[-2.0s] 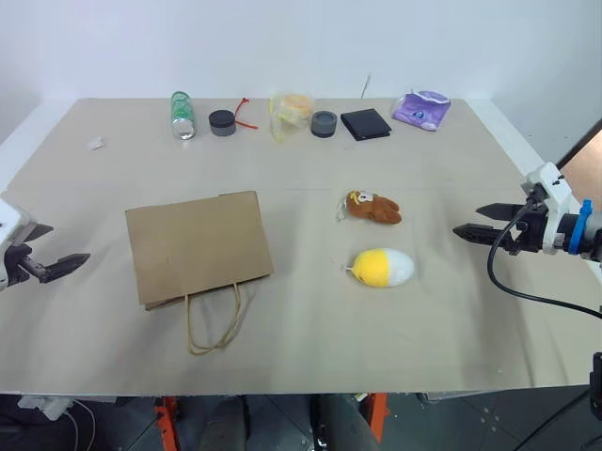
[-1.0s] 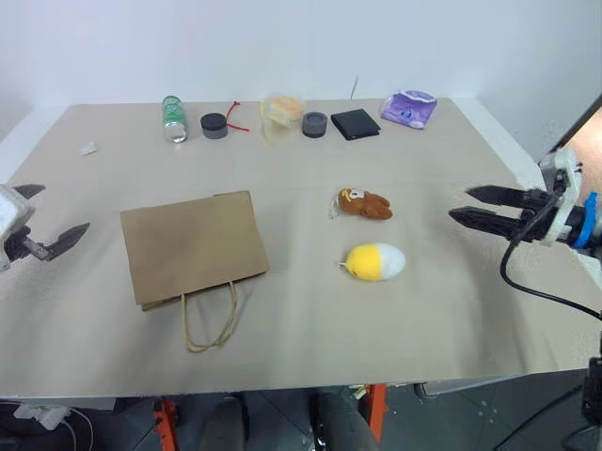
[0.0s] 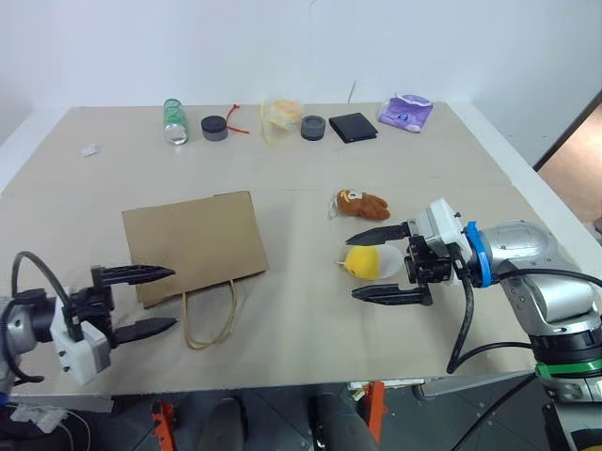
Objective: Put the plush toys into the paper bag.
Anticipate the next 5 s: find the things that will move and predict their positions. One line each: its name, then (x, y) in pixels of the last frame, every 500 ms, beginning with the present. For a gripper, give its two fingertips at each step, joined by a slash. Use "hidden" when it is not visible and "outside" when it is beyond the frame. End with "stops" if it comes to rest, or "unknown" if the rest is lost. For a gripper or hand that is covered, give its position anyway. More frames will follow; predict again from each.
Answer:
brown paper bag: (195, 248) (194, 248) (194, 248) (213, 224) (224, 224) (224, 224) (220, 220) stops
yellow and white plush chick: (373, 261) (372, 260) (372, 260) (368, 258) (368, 258) (368, 258) (368, 258) (368, 258) (368, 258) (361, 245) (268, 223)
left gripper: (176, 272)/(177, 320) (194, 283)/(189, 332) (201, 303)/(201, 309) (223, 211)/(226, 217) (234, 222)/(235, 229) (217, 188)/(220, 194) (202, 174)/(206, 179) (210, 180)/(213, 185) (212, 179)/(214, 184) (213, 179)/(215, 183) (216, 175)/(219, 180)
right gripper: (345, 241)/(351, 293) (342, 240)/(346, 290) (340, 238)/(342, 288) (307, 259)/(301, 299) (258, 244)/(254, 256) (247, 245)/(244, 252) (243, 240)/(240, 245) (320, 202)/(299, 233) (378, 244)/(365, 273) (373, 241)/(363, 250) (281, 219)/(272, 229)

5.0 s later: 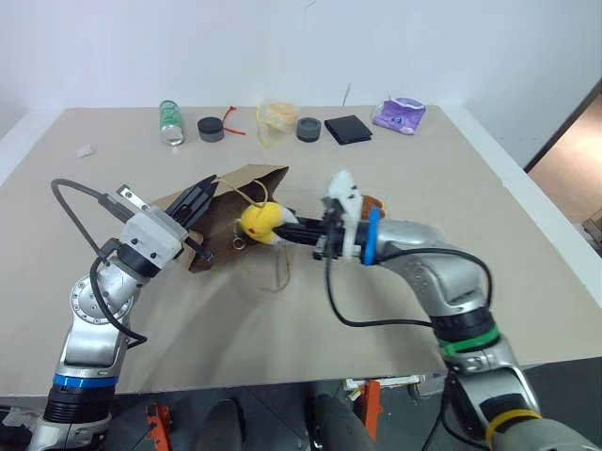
brown paper bag: (222, 217) (222, 217) (222, 217) (222, 217) (222, 216) (222, 215) (221, 214) (222, 214) (222, 216) (224, 211) (226, 201)
yellow and white plush chick: (268, 223) (227, 221) (231, 216) (231, 215) (231, 215) (231, 215) (229, 215) (230, 216) (229, 218) (226, 220) hidden
brown plush bear: (357, 205) (357, 205) (354, 204) (339, 207) (313, 215) (288, 222) (259, 211) (243, 207) (238, 225) (234, 223) (233, 212)
left gripper: (216, 175)/(219, 180) (219, 176)/(222, 181) (219, 176)/(222, 181) (218, 174)/(221, 178) (217, 172)/(220, 176) (215, 170)/(218, 174) (216, 169)/(220, 174) (218, 170)/(222, 174) (214, 166)/(217, 170) (201, 156)/(205, 158) (197, 154)/(200, 157)
right gripper: (281, 219)/(272, 229) (234, 217)/(225, 226) (306, 193)/(289, 219) (320, 188)/(301, 210) (302, 203)/(288, 220) (284, 217)/(275, 229) (256, 204)/(247, 219) (249, 189)/(237, 218) (281, 210)/(272, 252) (272, 249)/(280, 288) (264, 234)/(270, 242)

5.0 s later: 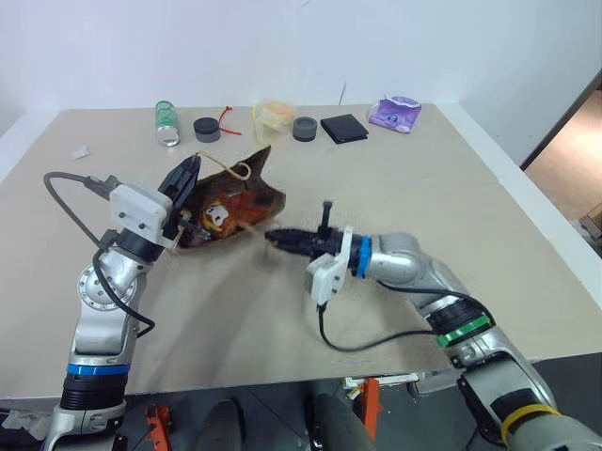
brown plush bear: (233, 212) (238, 199) (227, 212) (226, 212) (224, 212) (225, 212) hidden hidden (214, 206) (214, 206) hidden
left gripper: (197, 154)/(200, 157) (174, 147)/(179, 149) (170, 152)/(178, 155) (163, 159)/(210, 180) (164, 227)/(201, 241) (168, 226)/(205, 246) (167, 223)/(205, 243) (167, 218)/(206, 236) (167, 213)/(207, 229) (169, 210)/(213, 225) (193, 213)/(199, 214)
right gripper: (264, 234)/(270, 242) (274, 186)/(276, 196) (281, 159)/(274, 177) (302, 134)/(276, 191) (273, 213)/(266, 227) (226, 217)/(224, 223) (215, 210)/(212, 215) (213, 210)/(211, 215) stops

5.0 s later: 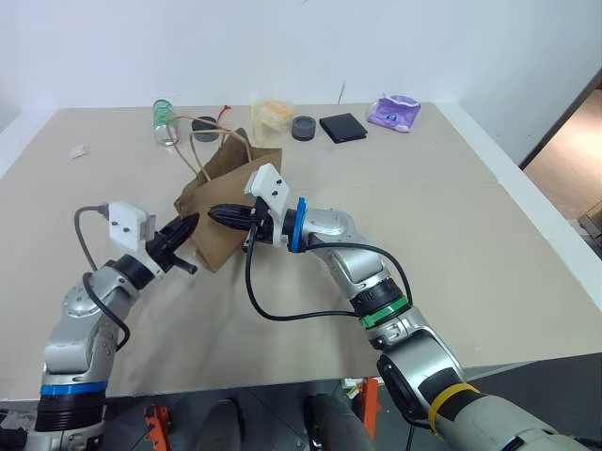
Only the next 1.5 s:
brown paper bag: (227, 199) (271, 249) (268, 265) (265, 281)
left gripper: (193, 213)/(199, 214) (219, 247)/(224, 250) (206, 237)/(209, 256) (192, 227)/(195, 263)
right gripper: (210, 209)/(208, 214) (298, 179)/(297, 185) (311, 181)/(311, 195) (323, 182)/(325, 206)

